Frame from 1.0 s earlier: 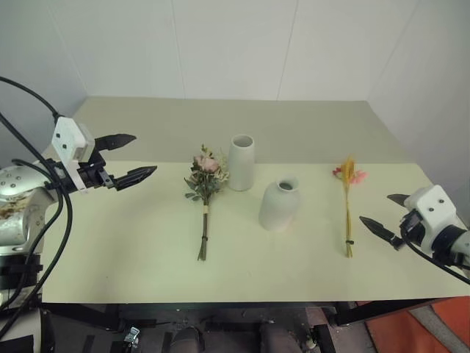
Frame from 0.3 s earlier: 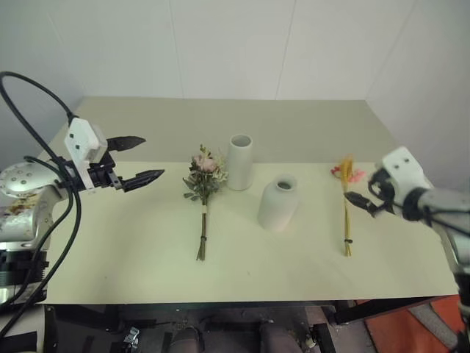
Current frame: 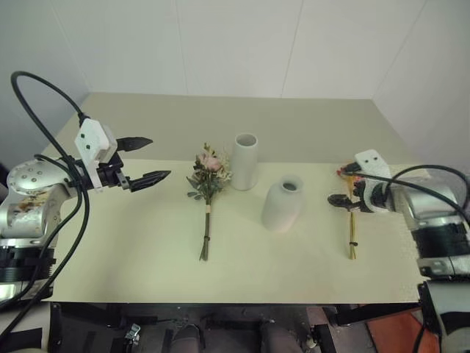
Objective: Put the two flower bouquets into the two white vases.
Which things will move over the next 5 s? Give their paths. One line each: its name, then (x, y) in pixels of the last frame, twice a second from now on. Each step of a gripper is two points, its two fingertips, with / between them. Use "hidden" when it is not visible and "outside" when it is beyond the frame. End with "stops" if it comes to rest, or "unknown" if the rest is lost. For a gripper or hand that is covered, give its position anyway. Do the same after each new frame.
yellow wheat bouquet with red flowers: (348, 200) (348, 200) (350, 177) (311, 56) (268, 29) (241, 39) (236, 98) (243, 106) (249, 107) (251, 108) (253, 108)
left gripper: (153, 140)/(171, 171) (154, 145)/(172, 175) (154, 146)/(172, 176) (155, 149)/(173, 178) (151, 154)/(169, 184) (147, 157)/(165, 186) (145, 156)/(164, 185) (152, 140)/(178, 163) (195, 186)/(202, 196) (207, 200)/(212, 208) (211, 204)/(217, 212)
right gripper: (328, 199)/(352, 187) (334, 206)/(343, 201) (339, 185)/(342, 182) (303, 75)/(307, 75) (259, 41)/(264, 42) (234, 45)/(239, 46) (224, 73)/(248, 71) (261, 110)/(288, 94) (341, 146)/(373, 127) (365, 189)/(392, 168) (380, 209)/(406, 187)

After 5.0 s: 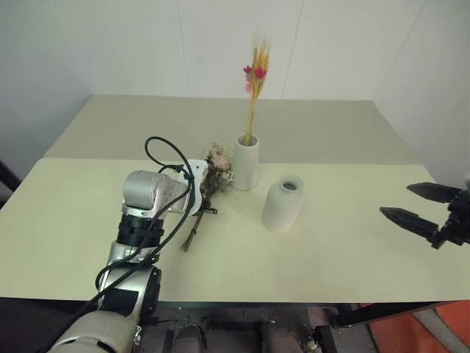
pink rose bouquet with greenery: (209, 191) (239, 127) (269, 64) (299, 50) (307, 61) (315, 72) (308, 98) (298, 115) (289, 132) (286, 132) (284, 132)
left gripper: (211, 204)/(217, 212) (243, 146)/(249, 152) (275, 88)/(280, 92) (302, 81)/(306, 85) (307, 100)/(312, 104) (313, 120)/(317, 124) (280, 142)/(294, 148) (210, 138)/(225, 158) (140, 135)/(156, 169) (89, 148)/(116, 185) (51, 156)/(87, 196)
right gripper: (380, 209)/(406, 187) (389, 222)/(419, 201) (399, 235)/(431, 214) (408, 238)/(444, 219) (412, 233)/(451, 215) (416, 228)/(457, 211) (416, 224)/(458, 207) (413, 221)/(452, 201) (410, 217)/(447, 195) (394, 204)/(422, 179) (385, 196)/(406, 168)

